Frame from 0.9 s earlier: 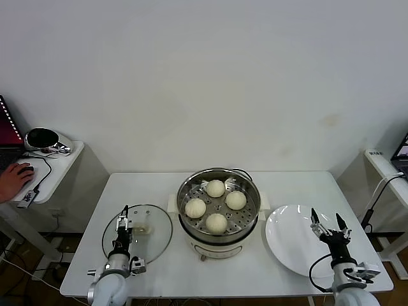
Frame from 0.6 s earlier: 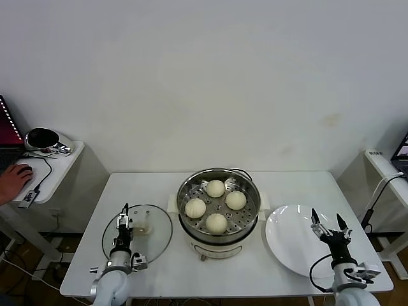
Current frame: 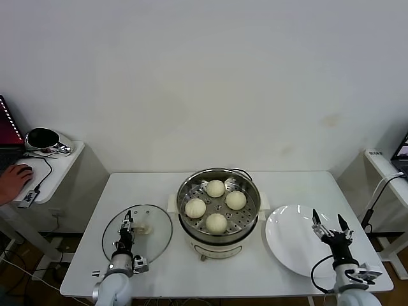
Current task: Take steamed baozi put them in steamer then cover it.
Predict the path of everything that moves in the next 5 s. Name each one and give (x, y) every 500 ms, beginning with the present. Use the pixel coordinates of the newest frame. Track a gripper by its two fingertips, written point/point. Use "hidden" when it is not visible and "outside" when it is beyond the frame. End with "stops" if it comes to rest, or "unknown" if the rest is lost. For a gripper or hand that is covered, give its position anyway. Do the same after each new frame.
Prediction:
glass lid with white handle: (138, 235) (134, 235) (121, 229) (109, 207) (130, 194) (176, 190) (211, 192) (215, 198) (218, 201) stops
robot's left gripper: (130, 208)/(133, 217) (128, 213)/(128, 214) (111, 207)/(112, 208) (83, 182)/(85, 184) (112, 170)/(114, 171) (164, 161)/(165, 162) (203, 164)/(204, 165) (209, 171)/(209, 172) (212, 174)/(213, 176) stops
robot's right gripper: (337, 213)/(314, 208) (339, 211)/(316, 206) (340, 204)/(317, 199) (342, 206)/(318, 200) (343, 212)/(317, 207) (344, 217)/(318, 211) (340, 220)/(315, 214) (338, 219)/(312, 214) (337, 220)/(311, 214) stops

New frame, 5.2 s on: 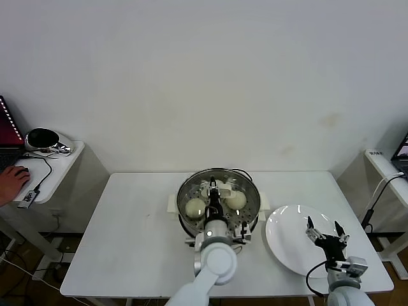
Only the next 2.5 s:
robot's left gripper: (213, 176)/(213, 178) (217, 174)/(219, 188) (213, 175)/(220, 196) (162, 178)/(186, 195) (130, 210)/(159, 218) (130, 247)/(159, 253)
robot's right gripper: (335, 221)/(309, 215) (335, 221)/(310, 216) (333, 221)/(308, 216) (321, 226)/(295, 223) (313, 237)/(287, 236) (315, 246)/(288, 246)

